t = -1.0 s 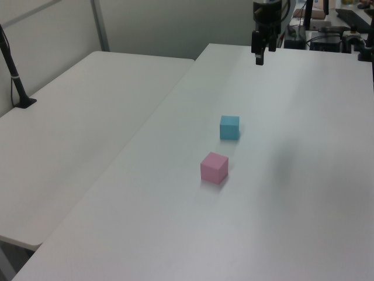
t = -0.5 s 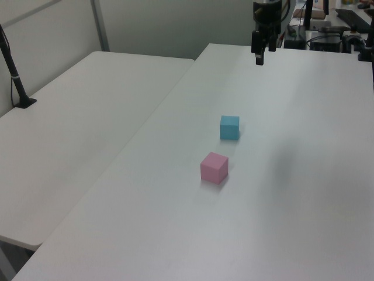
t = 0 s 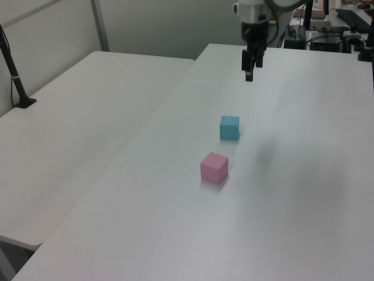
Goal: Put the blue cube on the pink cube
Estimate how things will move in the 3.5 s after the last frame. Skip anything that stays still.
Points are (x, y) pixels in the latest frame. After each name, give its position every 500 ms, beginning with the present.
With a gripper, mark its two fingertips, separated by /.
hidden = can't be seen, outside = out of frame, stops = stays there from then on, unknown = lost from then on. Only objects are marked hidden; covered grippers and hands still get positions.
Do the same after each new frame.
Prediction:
blue cube: (230, 128) (230, 128) (229, 128) (228, 128) (222, 137) (216, 151) (213, 154) (213, 154)
gripper: (258, 70)/(249, 82) (240, 112)/(233, 126) (236, 119)/(230, 134) (232, 121)/(229, 130) (226, 129)/(222, 139) (221, 145)/(216, 156) (220, 143)/(212, 160) (243, 87)/(233, 103)

